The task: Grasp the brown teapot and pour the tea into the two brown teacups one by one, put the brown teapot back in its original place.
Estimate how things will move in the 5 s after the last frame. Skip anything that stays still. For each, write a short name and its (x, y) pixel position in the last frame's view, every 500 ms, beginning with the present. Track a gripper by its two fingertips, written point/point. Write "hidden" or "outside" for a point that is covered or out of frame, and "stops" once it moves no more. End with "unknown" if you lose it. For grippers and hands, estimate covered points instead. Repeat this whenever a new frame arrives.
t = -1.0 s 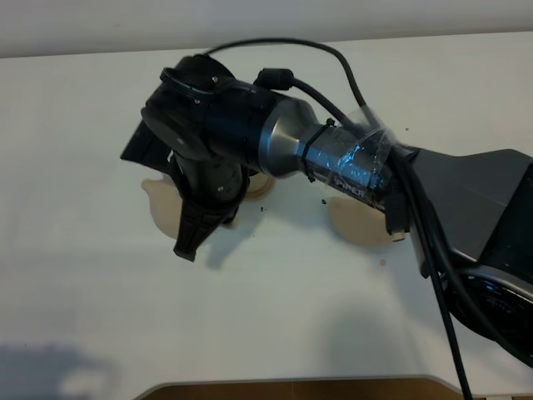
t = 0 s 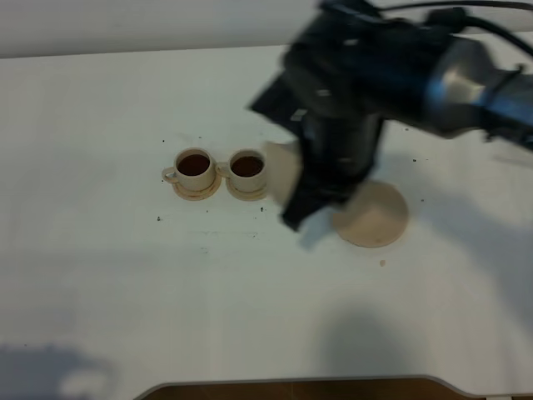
brown teapot: (303, 177) (366, 189) (368, 201) stops
black robot gripper: (328, 203)/(338, 197) (387, 223)/(397, 216) (387, 235)/(396, 229) (387, 238)/(396, 233) (384, 240)/(399, 231) (414, 249)/(434, 234) outside outside outside outside outside

